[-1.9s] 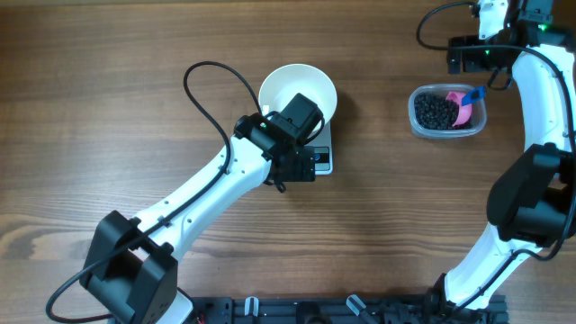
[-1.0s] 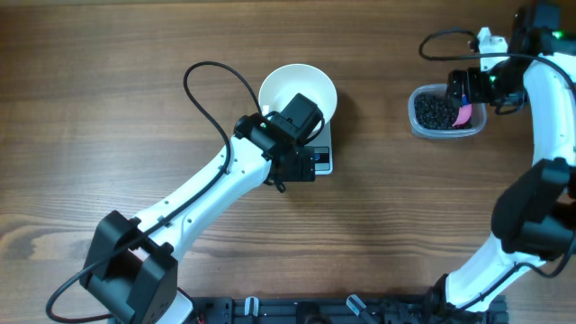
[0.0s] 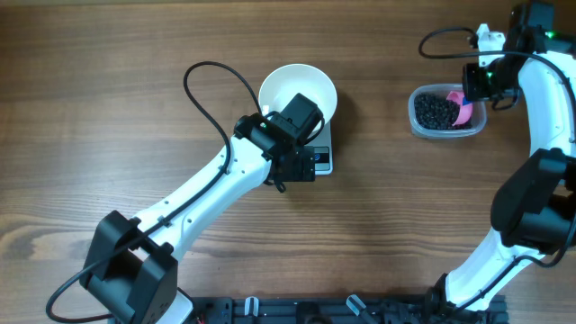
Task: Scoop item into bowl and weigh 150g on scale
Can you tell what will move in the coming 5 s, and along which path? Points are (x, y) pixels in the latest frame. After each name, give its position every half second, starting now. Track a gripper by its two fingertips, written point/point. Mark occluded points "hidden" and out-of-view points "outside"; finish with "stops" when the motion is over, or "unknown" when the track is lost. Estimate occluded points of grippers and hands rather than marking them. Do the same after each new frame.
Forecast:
pink scoop with blue handle: (464, 104) (457, 106) (455, 106) (459, 106) (464, 105) (461, 108) (461, 109) (460, 108) (460, 108) (478, 107) (428, 93)
robot's right gripper: (467, 92)/(470, 92) (455, 96)/(458, 96) (452, 87)/(455, 87) (458, 94)/(459, 94) (468, 93)/(468, 93) (463, 95)/(464, 96) (463, 100)/(463, 100) (462, 98)/(463, 99) (466, 97)/(466, 97) (500, 100)/(501, 100) (508, 83)/(508, 84)

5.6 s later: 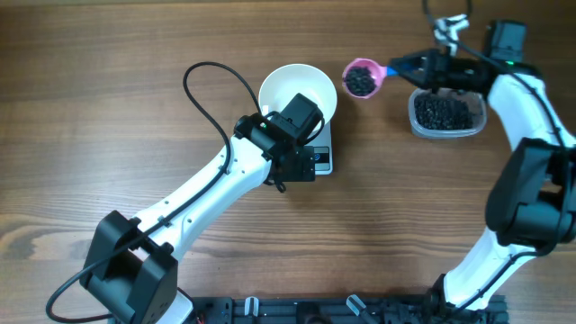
pink scoop with blue handle: (369, 76) (323, 70) (307, 57) (321, 59) (414, 84) (468, 103) (463, 111) (455, 108) (455, 109) (455, 109) (463, 112)
robot's right gripper: (387, 64)/(387, 65) (326, 63)/(326, 63) (316, 55)/(316, 54) (314, 56)/(315, 55) (442, 51)/(442, 51) (451, 94)/(452, 94) (470, 101)/(471, 101) (460, 98)/(460, 98) (463, 97)/(464, 98) (461, 92)/(461, 92) (476, 100)/(476, 100)

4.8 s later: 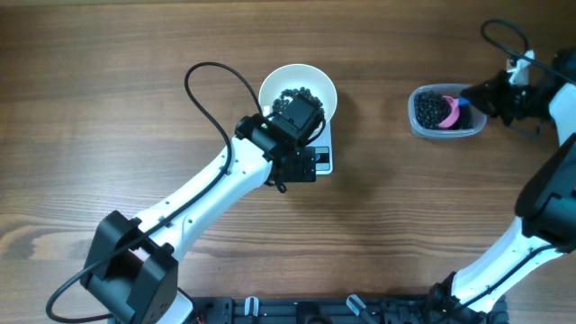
pink scoop with blue handle: (455, 109) (465, 108) (469, 93) (426, 84) (351, 82) (322, 81) (309, 79) (308, 81) (308, 82) (354, 67) (439, 83)
robot's right gripper: (462, 94)/(462, 95) (486, 98)/(486, 98) (492, 82)/(492, 82) (464, 69)/(463, 69) (369, 61)/(369, 61) (318, 61)/(318, 61) (314, 66)/(314, 66) (312, 65)/(312, 64) (313, 70)/(313, 70) (367, 46)/(367, 46) (481, 60)/(481, 61)

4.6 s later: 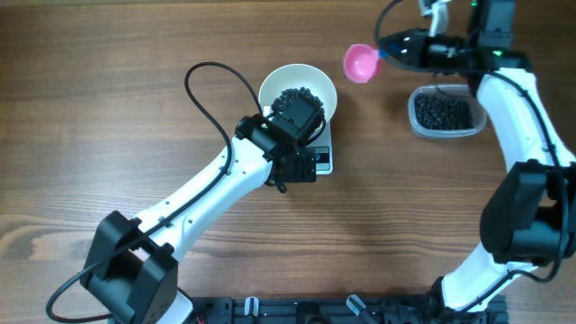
pink scoop with blue handle: (367, 61) (456, 89) (462, 110) (459, 113) (456, 114) (460, 113) (470, 103) (453, 106) (450, 109) (457, 108) (465, 106)
robot's right gripper: (383, 42)/(384, 42) (493, 71)/(494, 71) (471, 98)/(471, 98) (476, 106)/(477, 106) (468, 109)/(468, 109) (468, 116)/(469, 116) (477, 104)/(477, 104) (452, 107)/(453, 107) (454, 104)/(455, 104) stops

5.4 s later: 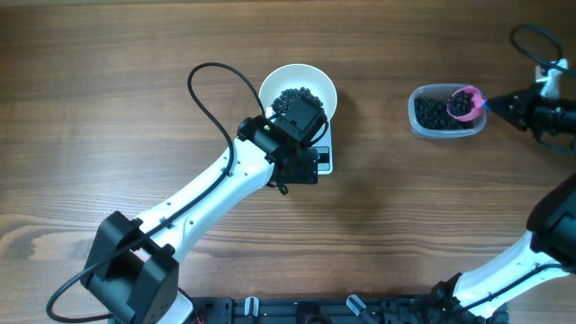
pink scoop with blue handle: (472, 103) (468, 91) (424, 73) (352, 75) (318, 78) (317, 75) (313, 70) (310, 72) (307, 70) (307, 72) (313, 66)
robot's right gripper: (488, 103)/(488, 104) (488, 99)/(488, 99) (446, 74)/(446, 74) (344, 84)/(344, 84) (333, 73)/(333, 73) (330, 76)/(330, 76) (335, 66)/(336, 66) (323, 70)/(323, 70) (320, 67)/(321, 67) (318, 78)/(318, 77) (320, 70)/(320, 70)

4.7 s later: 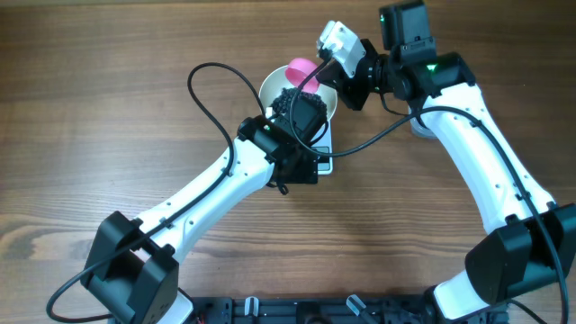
pink scoop with blue handle: (307, 76) (317, 60) (369, 79) (420, 97) (454, 109) (456, 111) (465, 111) (465, 104) (457, 92) (450, 79) (368, 80)
robot's right gripper: (319, 77)/(320, 77) (332, 62)/(333, 62) (357, 55)/(357, 55) (471, 99)/(471, 99) (447, 105)/(447, 105) (464, 107)/(464, 108) (477, 107)/(478, 108) (483, 107)/(483, 107) (477, 94)/(477, 94) (471, 81)/(471, 81) (388, 75)/(388, 75)

